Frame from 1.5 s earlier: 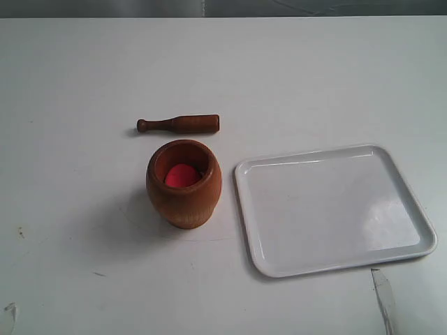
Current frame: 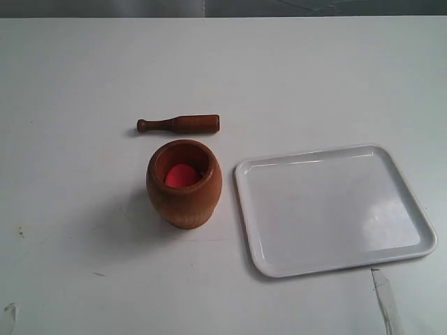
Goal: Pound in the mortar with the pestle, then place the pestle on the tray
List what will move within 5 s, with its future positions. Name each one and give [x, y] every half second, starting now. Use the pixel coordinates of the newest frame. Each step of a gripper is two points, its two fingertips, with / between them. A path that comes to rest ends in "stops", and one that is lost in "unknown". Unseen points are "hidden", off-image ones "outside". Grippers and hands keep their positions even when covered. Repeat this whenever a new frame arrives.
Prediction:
brown wooden pestle: [179, 124] [179, 124] [179, 124] [179, 124] [179, 124] [179, 124] [179, 124] [179, 125] [155, 88] [141, 17] [156, 1]
robot's right gripper: outside outside [282, 19]/[282, 19] [147, 88]/[147, 88] [161, 112]/[163, 101] [149, 133]/[155, 102] [158, 139]/[162, 112] [157, 129]/[159, 118] [137, 96]/[139, 84] outside outside

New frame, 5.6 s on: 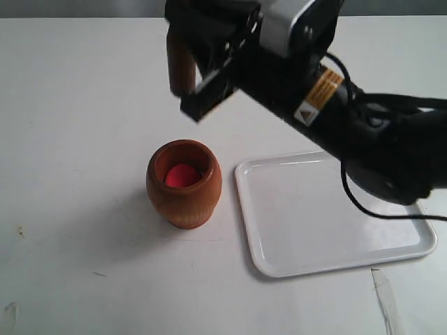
brown wooden pestle: [181, 43] [176, 103] [170, 133] [165, 117] [160, 100] [160, 99] [194, 109] [360, 144] [337, 192] [319, 220] [309, 234]
robot's right gripper: [165, 12]/[181, 1] [158, 107]/[169, 92] [142, 57]/[155, 42] [148, 129]/[159, 118] [128, 62]/[141, 44] [142, 141]/[151, 128] [138, 58]/[151, 40] [325, 113]/[342, 103] [309, 210]/[319, 199] [290, 204]/[299, 192] [273, 210]/[311, 161]

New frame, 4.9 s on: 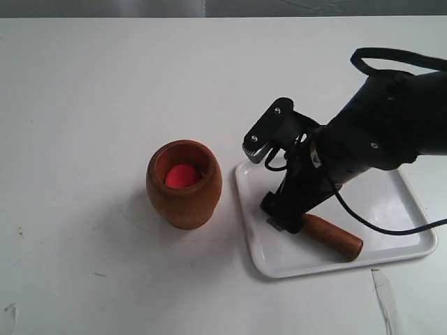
robot's right gripper: [273, 215]/[310, 168] [255, 97]/[321, 46] [302, 92]/[384, 26] [339, 137]/[344, 131] [349, 158]/[349, 158] [350, 160]/[350, 160] [346, 179]/[346, 179] [357, 230]/[357, 230] outside outside outside

